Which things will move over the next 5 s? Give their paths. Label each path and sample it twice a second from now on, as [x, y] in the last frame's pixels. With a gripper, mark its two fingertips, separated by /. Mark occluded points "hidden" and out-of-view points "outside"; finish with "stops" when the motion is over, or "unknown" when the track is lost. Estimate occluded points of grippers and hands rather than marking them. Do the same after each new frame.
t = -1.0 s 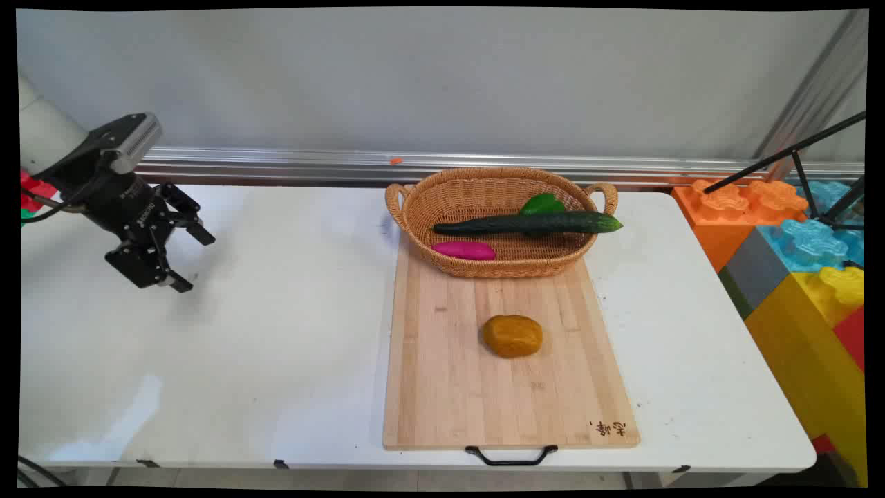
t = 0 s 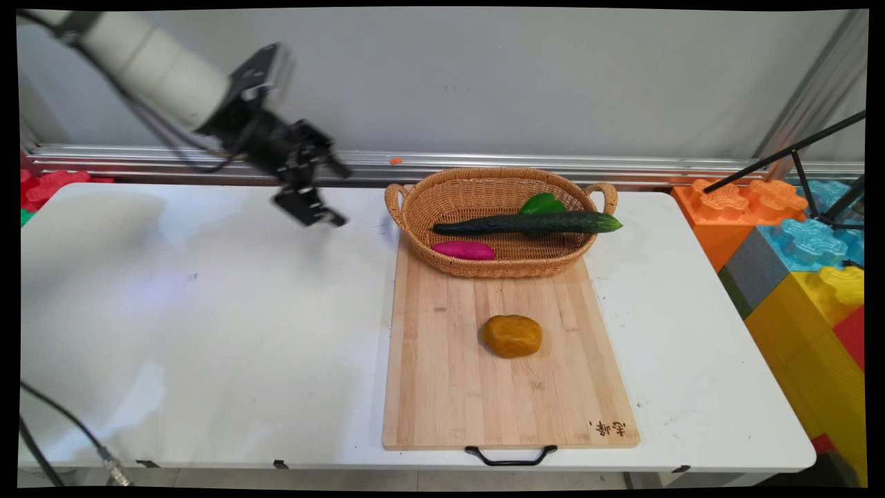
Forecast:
long green cucumber: [531, 223] [531, 223] [531, 223] [531, 223] [531, 223] [531, 223] [531, 223] [536, 215] [546, 198] [553, 189] [519, 232]
black two-finger gripper: [342, 223]/[347, 174] [433, 213]/[435, 161] [474, 227]/[483, 177] [495, 245]/[498, 196] [504, 250]/[506, 204] [505, 247]/[508, 207] [503, 239]/[505, 211] [506, 229]/[506, 206] [511, 214]/[511, 190] [514, 205]/[513, 182] [485, 247]/[483, 222]

